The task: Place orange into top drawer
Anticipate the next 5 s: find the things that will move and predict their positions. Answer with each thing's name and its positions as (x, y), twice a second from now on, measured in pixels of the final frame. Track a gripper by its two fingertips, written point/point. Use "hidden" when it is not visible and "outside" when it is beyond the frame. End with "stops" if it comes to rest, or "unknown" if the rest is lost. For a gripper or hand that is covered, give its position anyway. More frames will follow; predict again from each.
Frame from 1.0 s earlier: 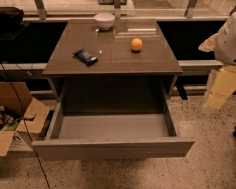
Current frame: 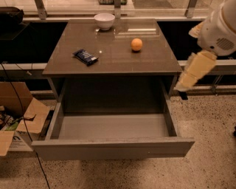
orange: (136, 45) (136, 45) (136, 45) (136, 45) (136, 45) hidden hidden hidden (136, 45) (128, 42) (103, 34)
robot gripper with yellow fingers: (180, 90)/(178, 87) (161, 74)/(159, 71) (147, 65)/(145, 62) (142, 63)/(140, 61) (133, 60)/(132, 58) (128, 56)/(126, 54) (125, 55)/(123, 52) (123, 55)/(121, 53) (122, 55)/(121, 53) (118, 55)/(116, 52) (105, 54)/(104, 51)

